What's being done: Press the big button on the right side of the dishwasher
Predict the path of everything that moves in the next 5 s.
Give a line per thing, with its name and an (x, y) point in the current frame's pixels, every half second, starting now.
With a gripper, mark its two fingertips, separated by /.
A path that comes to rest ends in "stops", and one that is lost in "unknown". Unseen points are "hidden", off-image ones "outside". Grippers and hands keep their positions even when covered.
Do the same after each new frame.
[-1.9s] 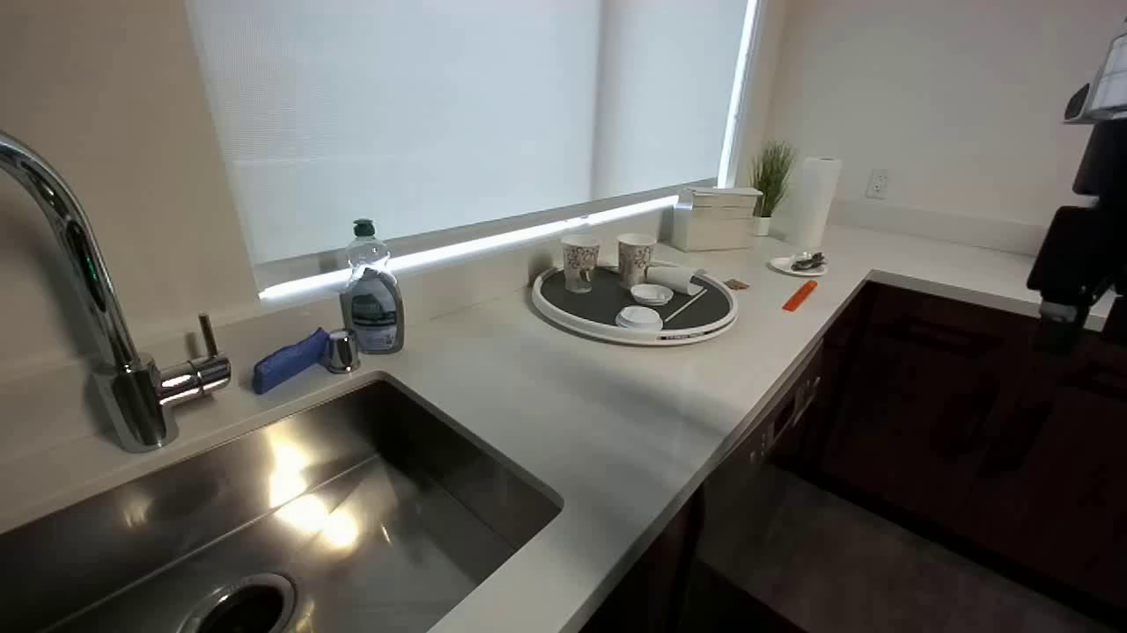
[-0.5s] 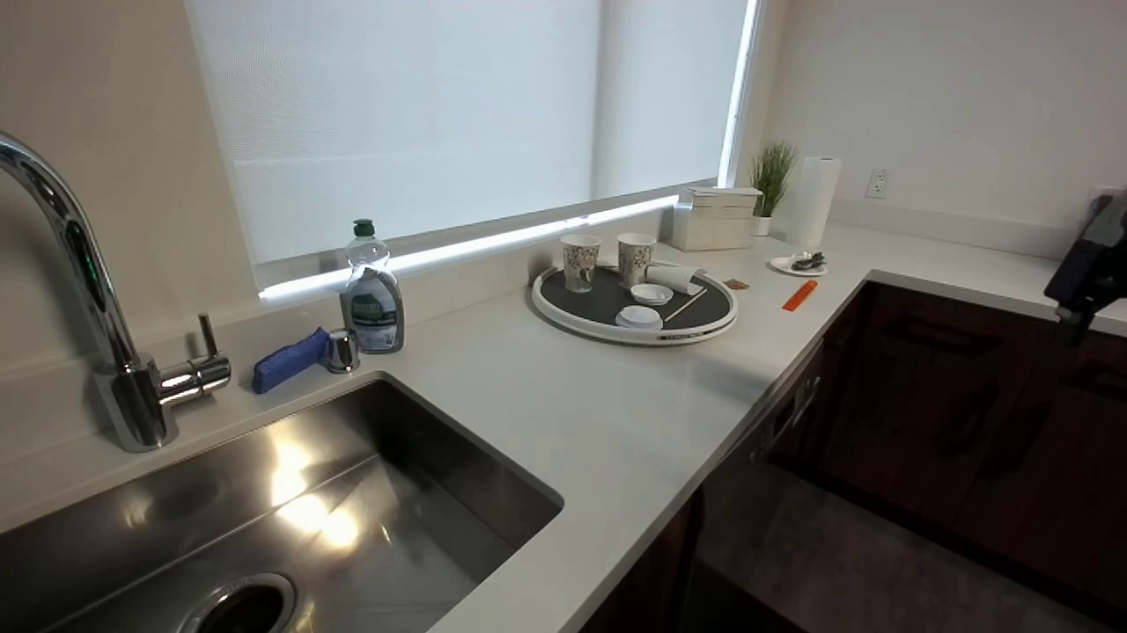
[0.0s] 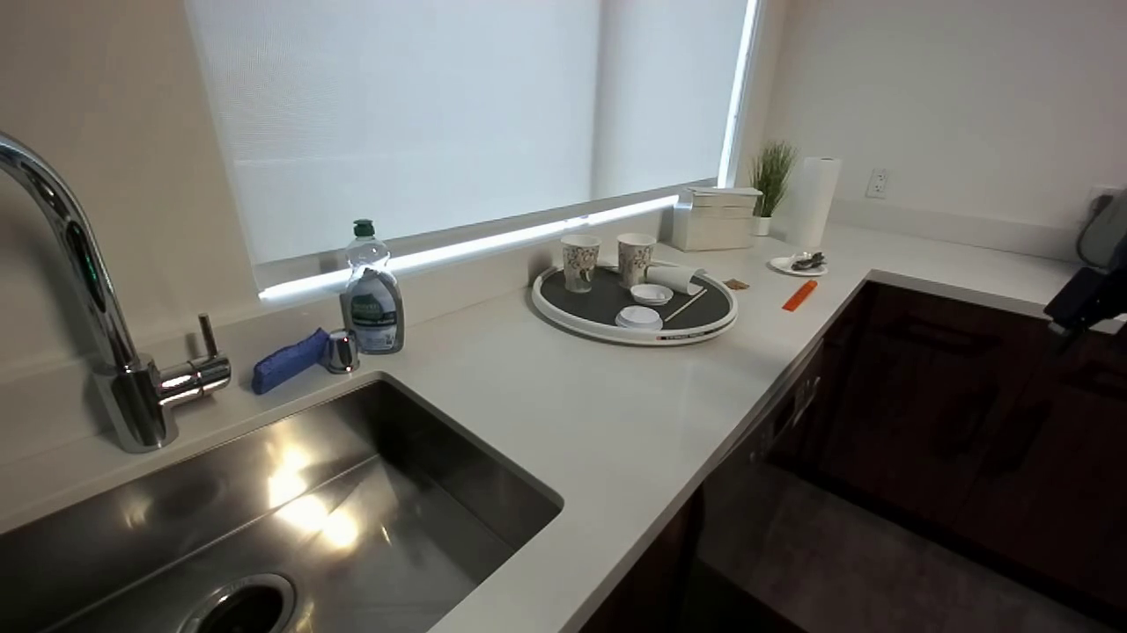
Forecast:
gripper: (1113, 351)/(1051, 353) (1105, 355)/(1045, 358) (1106, 354)/(1046, 357) (1070, 352)/(1027, 365) (995, 366)/(969, 385) (955, 369)/(935, 387) (956, 367)/(935, 386) (938, 374)/(915, 393) (901, 385)/(883, 401) (869, 399)/(864, 405) (836, 398)/(836, 398)

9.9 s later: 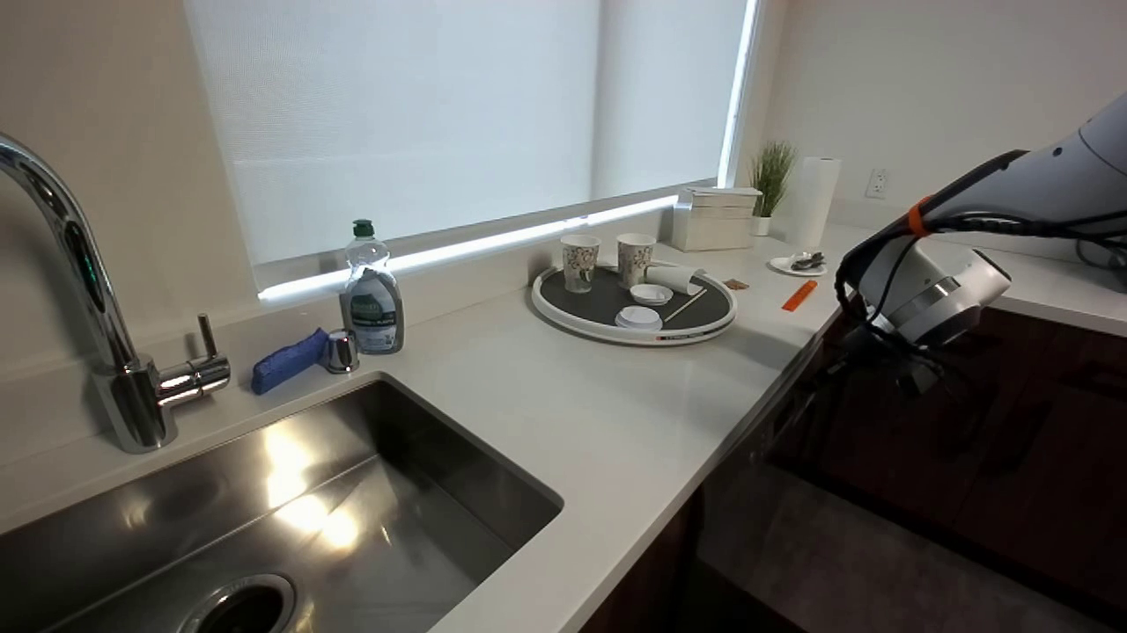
gripper: (807, 391)/(807, 391) (807, 391)/(807, 391) (808, 391)/(808, 391) (819, 394)/(819, 395) (847, 402)/(847, 402) (866, 398)/(858, 408) (889, 389)/(873, 411) (906, 383)/(888, 404) (914, 372)/(894, 393) (918, 367)/(896, 386) (920, 364)/(898, 382)

